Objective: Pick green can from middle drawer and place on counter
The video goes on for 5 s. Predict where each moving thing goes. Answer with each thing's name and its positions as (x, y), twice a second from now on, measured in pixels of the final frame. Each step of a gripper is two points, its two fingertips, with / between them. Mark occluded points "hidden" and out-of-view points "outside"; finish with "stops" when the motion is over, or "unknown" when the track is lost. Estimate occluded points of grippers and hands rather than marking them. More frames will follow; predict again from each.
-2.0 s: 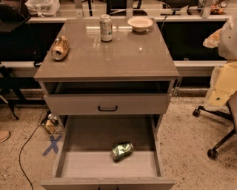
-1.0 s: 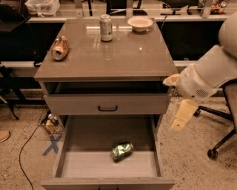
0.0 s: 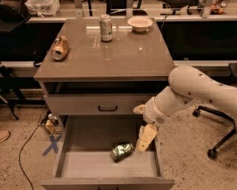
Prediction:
green can: (122, 151) (122, 151) (122, 151) (122, 151) (122, 151) (121, 152) (120, 153) (121, 153) (126, 153) (140, 151) (153, 149)
robot gripper with yellow fingers: (138, 153)/(134, 110) (135, 155)/(132, 116) (131, 159)/(129, 123) (127, 161)/(126, 128) (124, 165)/(124, 132) (121, 162)/(121, 138) (117, 160)/(118, 144) (118, 161)/(121, 145) (123, 161)/(126, 146) (139, 160)/(141, 143) (151, 159)/(153, 141)

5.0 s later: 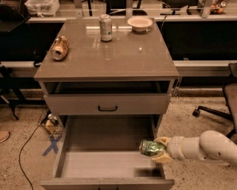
green can: (153, 149) (149, 138) (147, 120) (145, 96) (144, 96) (140, 78) (136, 55) (134, 45) (133, 43) (131, 45) (128, 46)
robot gripper with yellow fingers: (151, 159)/(153, 141) (148, 150)/(149, 129) (144, 132)/(147, 109) (142, 109)/(147, 87) (140, 108)/(145, 86) (135, 89)/(142, 68) (131, 65)/(139, 46) (130, 55)/(140, 38) (129, 51)/(138, 37) (126, 51)/(136, 39) (124, 53)/(137, 37)

